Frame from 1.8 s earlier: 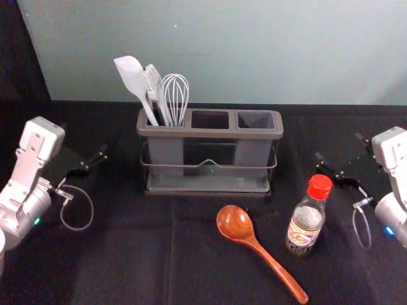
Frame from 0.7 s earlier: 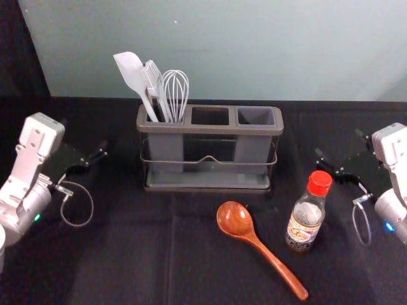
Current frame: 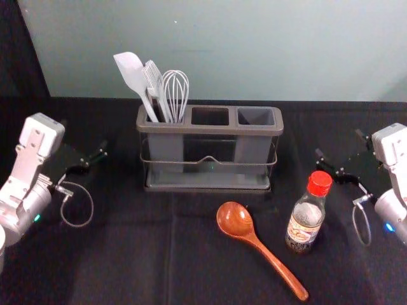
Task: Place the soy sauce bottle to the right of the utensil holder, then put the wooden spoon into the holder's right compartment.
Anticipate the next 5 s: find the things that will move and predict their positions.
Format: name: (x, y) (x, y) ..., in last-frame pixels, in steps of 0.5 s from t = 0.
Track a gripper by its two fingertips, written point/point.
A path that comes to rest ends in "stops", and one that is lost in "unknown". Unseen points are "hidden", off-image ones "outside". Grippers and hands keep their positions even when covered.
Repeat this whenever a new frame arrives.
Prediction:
robot's right gripper: (318, 156)/(355, 137) (318, 156)/(355, 137) (320, 156)/(357, 137) (338, 167)/(377, 147) (344, 189)/(382, 165) (341, 211)/(376, 183) (316, 213)/(349, 183) (292, 198)/(324, 171) (288, 194)/(320, 168) (296, 191)/(317, 174) (301, 187)/(314, 176)

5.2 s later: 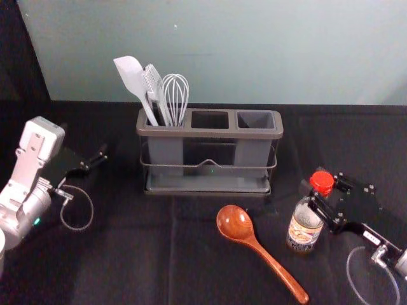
soy sauce bottle with red cap: (309, 215) (309, 194) (309, 174) (306, 157) (299, 150) (295, 150) stops
robot's right gripper: (303, 184)/(316, 174) (314, 157)/(326, 147) (309, 138)/(321, 130) (300, 127)/(312, 119) (294, 121)/(306, 114) (290, 120)/(304, 112) (291, 109)/(322, 90) (266, 164)/(297, 137) (236, 226)/(263, 196) (233, 230)/(261, 200) (237, 231)/(265, 201)

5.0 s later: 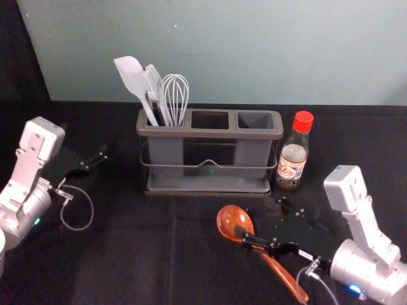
robot's right gripper: (237, 231)/(265, 201) (239, 254)/(268, 223) (231, 248)/(259, 218) (222, 240)/(250, 213) (219, 235)/(248, 210) (219, 233)/(249, 209) (216, 234)/(246, 210) (215, 235)/(244, 210) (214, 234)/(244, 209) (216, 236)/(246, 212) (217, 234)/(242, 213)

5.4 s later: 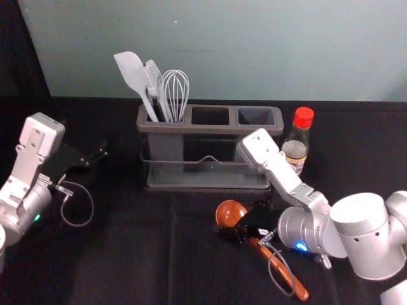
wooden spoon: (257, 243) (269, 232) (282, 222) (284, 220) (288, 168) (293, 103) (290, 51) (273, 36) (264, 43) (263, 59) (261, 77)
robot's right gripper: (218, 233)/(242, 212) (226, 220)/(252, 197) (245, 198)/(275, 173) (245, 198)/(275, 174) (246, 178)/(278, 154) (261, 80)/(303, 55) (262, 17)/outside (248, 5)/outside (242, 9)/outside (246, 18)/(280, 8) (241, 40)/(275, 29)

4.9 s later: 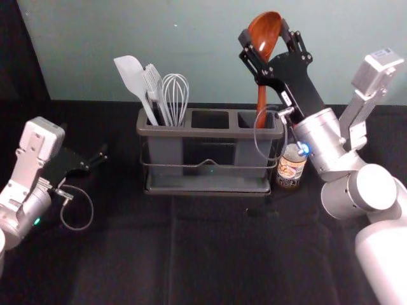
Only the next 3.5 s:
wooden spoon: (263, 71) (253, 103) (246, 128) stops
robot's right gripper: (243, 35)/(276, 24) (239, 61)/(273, 49) (248, 37)/(291, 24) (271, 98)/(314, 82) (329, 135)/(376, 121) (332, 140)/(374, 123) (323, 129)/(362, 111) (324, 130)/(363, 112)

